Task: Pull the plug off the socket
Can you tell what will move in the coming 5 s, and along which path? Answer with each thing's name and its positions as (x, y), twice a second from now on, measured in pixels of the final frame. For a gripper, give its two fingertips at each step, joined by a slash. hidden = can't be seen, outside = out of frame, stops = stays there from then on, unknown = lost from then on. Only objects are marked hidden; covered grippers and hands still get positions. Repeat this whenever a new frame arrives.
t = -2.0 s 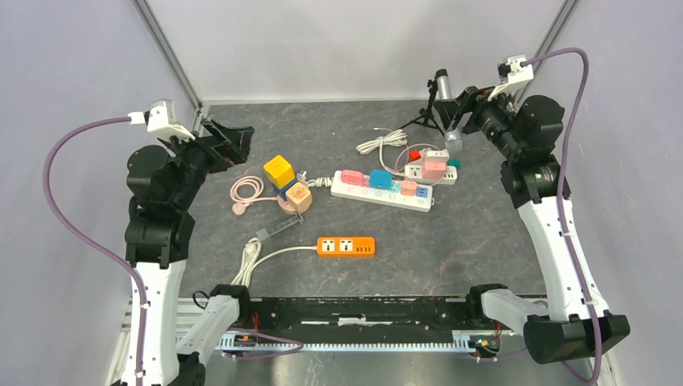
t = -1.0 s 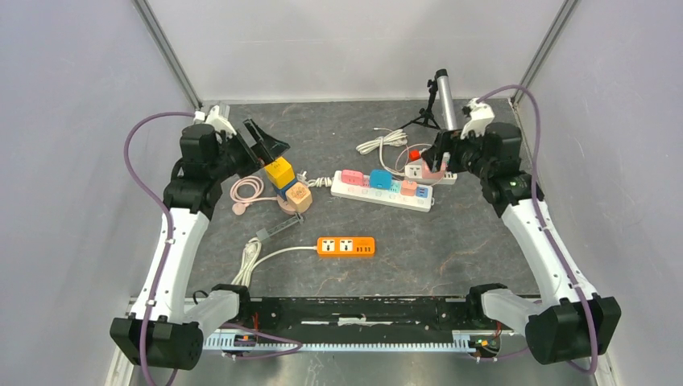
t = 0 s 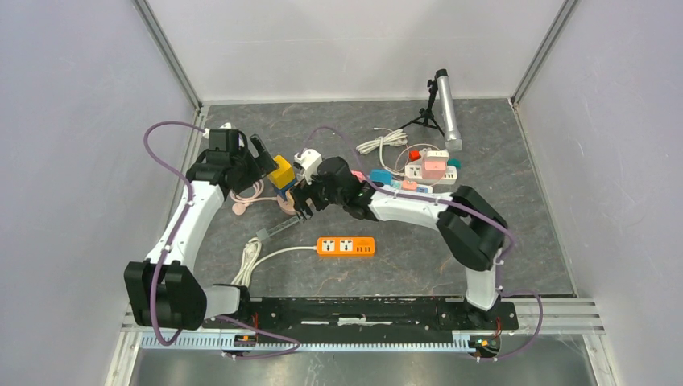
yellow cube plug: (281, 172) (282, 173) (285, 174) (290, 175) stops
dark blue cube plug: (286, 188) (287, 189) (290, 190) (294, 190) (296, 191) stops
beige cube plug: (300, 198) (301, 199) (304, 200) (308, 201) (310, 201) (312, 201) (314, 200) (316, 200) (314, 200) (314, 202) hidden
round pink socket: (293, 202) (295, 202) (299, 203) (302, 204) (305, 205) stops
coiled pink cord: (248, 193) (248, 194) (252, 196) (256, 198) (258, 200) stops
robot's left gripper: (252, 182)/(276, 166) (254, 182)/(278, 166) (266, 186)/(289, 171) (275, 188)/(295, 174) (276, 188)/(292, 176) (280, 187)/(294, 176) (282, 187)/(296, 176) stops
robot's right gripper: (295, 205)/(314, 186) (298, 202)/(310, 190) (307, 211)/(325, 193) (305, 210)/(321, 194) (307, 208)/(319, 195) stops

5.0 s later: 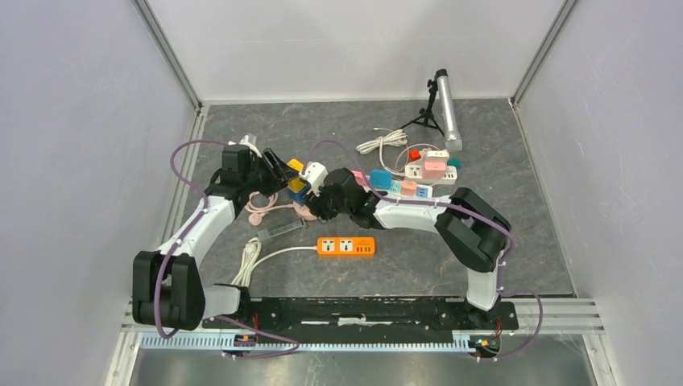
beige cube plug: hidden hidden hidden (320, 198) (323, 198) (333, 196) (350, 189) hidden hidden (432, 229) (432, 229)
robot's left gripper: (286, 186)/(298, 177) (288, 186)/(300, 177) (289, 185)/(301, 176) (291, 184)/(302, 175) (296, 186)/(307, 178) (297, 187)/(308, 179) (289, 193)/(310, 179) (282, 194)/(305, 181) (278, 188)/(303, 177) (276, 183)/(302, 173) (273, 172)/(300, 161)
robot's right gripper: (311, 210)/(323, 196) (312, 210)/(323, 195) (313, 209)/(324, 194) (316, 209)/(327, 194) (317, 207)/(329, 194) (320, 209)/(332, 195) (368, 197)/(384, 187) (429, 221)/(449, 218) (443, 231)/(464, 226) (399, 215)/(424, 203) (342, 210)/(359, 191)

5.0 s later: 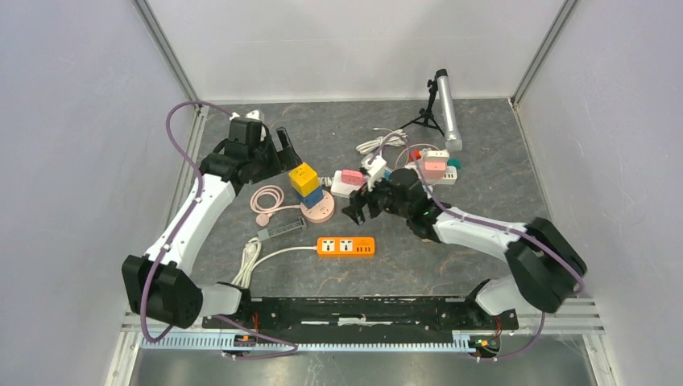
robot's left gripper: (273, 172)/(300, 161) (282, 182)/(305, 164) (290, 186)/(312, 166) (295, 187)/(315, 168) (297, 187)/(316, 168) (296, 185)/(315, 168) (296, 185)/(314, 172) stops
robot's right gripper: (343, 209)/(360, 191) (313, 206)/(330, 188) (303, 204)/(320, 185) (305, 203)/(318, 187) (302, 198)/(314, 184) stops

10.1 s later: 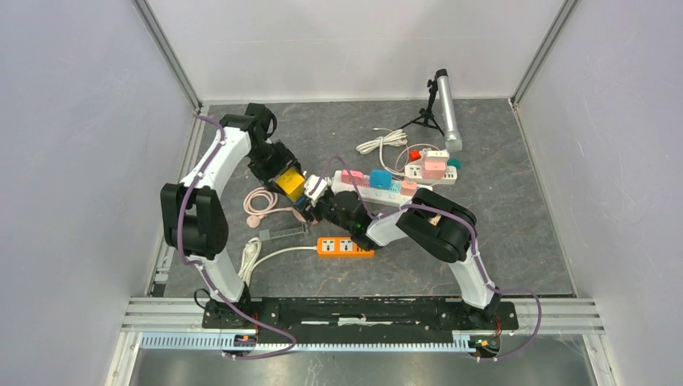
yellow cube plug: (289, 182) (286, 182) (285, 182) (284, 181) (281, 174) (275, 160) (256, 155) (270, 155) stops
robot's left gripper: (287, 192)/(303, 177) (282, 191)/(300, 177) (282, 190)/(299, 177) (284, 191)/(300, 176) (292, 171)/(306, 154) (275, 166)/(288, 149) (252, 161)/(264, 143) (267, 160)/(277, 144) (268, 164)/(281, 144) (246, 155)/(264, 136) (238, 182)/(259, 163)
robot's right gripper: (294, 206)/(305, 190) (291, 207)/(302, 191) (291, 206)/(303, 191) (291, 207)/(303, 192) (292, 206)/(304, 191) (291, 206)/(303, 191) (286, 214)/(301, 191) (305, 180)/(324, 157) (333, 186)/(354, 169) (333, 178)/(357, 163) (289, 197)/(309, 180)

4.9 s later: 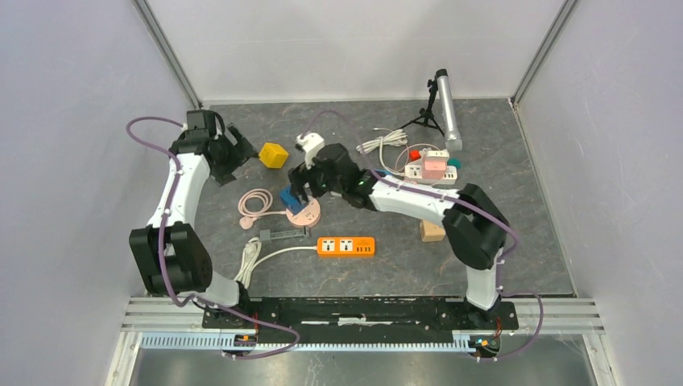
robot's left gripper: (236, 176)/(257, 156) (255, 212)/(273, 193) (279, 225)/(288, 209) (285, 219)/(291, 211) (291, 218)/(294, 213) stops
robot's right gripper: (292, 190)/(313, 174) (287, 204)/(303, 190) stops

